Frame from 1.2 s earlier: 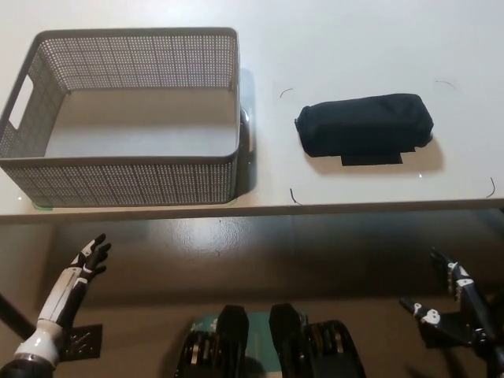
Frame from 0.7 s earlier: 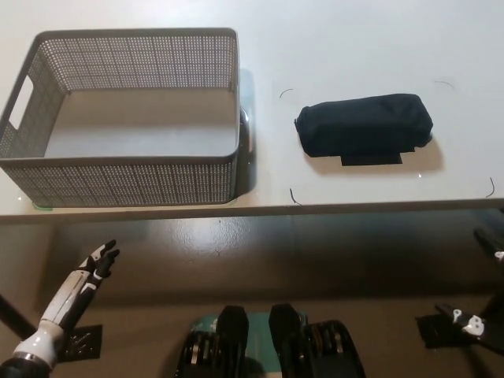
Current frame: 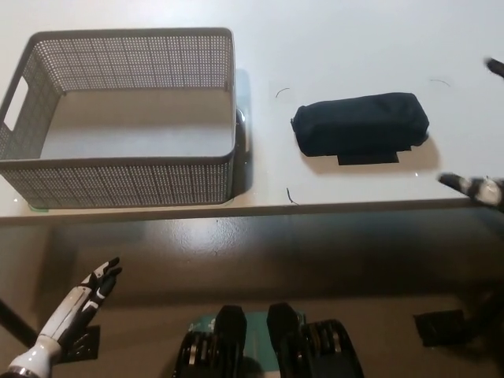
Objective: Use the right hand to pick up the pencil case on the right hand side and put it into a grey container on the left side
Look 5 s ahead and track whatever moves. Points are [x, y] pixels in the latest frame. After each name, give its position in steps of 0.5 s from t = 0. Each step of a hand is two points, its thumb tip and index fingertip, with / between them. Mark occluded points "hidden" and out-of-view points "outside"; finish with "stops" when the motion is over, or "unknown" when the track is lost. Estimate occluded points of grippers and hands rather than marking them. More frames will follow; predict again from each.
black fabric pencil case: [365, 125] [365, 125] [365, 125] [365, 125] [365, 125] [365, 125] [363, 128] [363, 128] [364, 125] [359, 30] hidden
left robot hand: [114, 278]/[118, 258] [116, 290]/[120, 270] [120, 299]/[124, 278] [127, 302]/[130, 279] [131, 304]/[135, 279] [136, 302]/[139, 275] [139, 298]/[143, 269] [140, 295]/[144, 265] [140, 295]/[144, 265] [140, 297]/[143, 267] [143, 304]/[146, 274]
right robot hand: [439, 178]/[487, 61] [353, 136]/[365, 40] [339, 109]/[340, 35] [354, 79]/[354, 15] [346, 83]/[346, 21] [339, 154]/[345, 101] [338, 154]/[333, 109] [342, 148]/[340, 108] [344, 140]/[345, 103] [342, 57]/[341, 20] outside

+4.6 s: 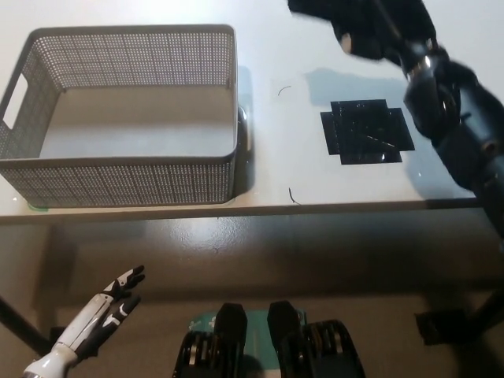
black fabric pencil case: [358, 6] hidden hidden [134, 2] [135, 48] [145, 135] [139, 135] stops
left robot hand: [139, 297]/[143, 267] [143, 305]/[146, 276] [151, 312]/[153, 281] [163, 311]/[163, 280] [168, 309]/[167, 276] [170, 309]/[169, 275] [171, 309]/[170, 276] [169, 316]/[168, 285] [166, 323]/[165, 292] [160, 319]/[158, 289] [148, 308]/[146, 280]
right robot hand: [342, 36]/[340, 0] outside outside [124, 22]/[129, 0] [120, 58]/[123, 7] [112, 102]/[113, 18] [130, 75]/[142, 8] [225, 50]/[260, 0] [352, 127]/[393, 61] [397, 264]/[434, 197] [394, 321]/[427, 271]

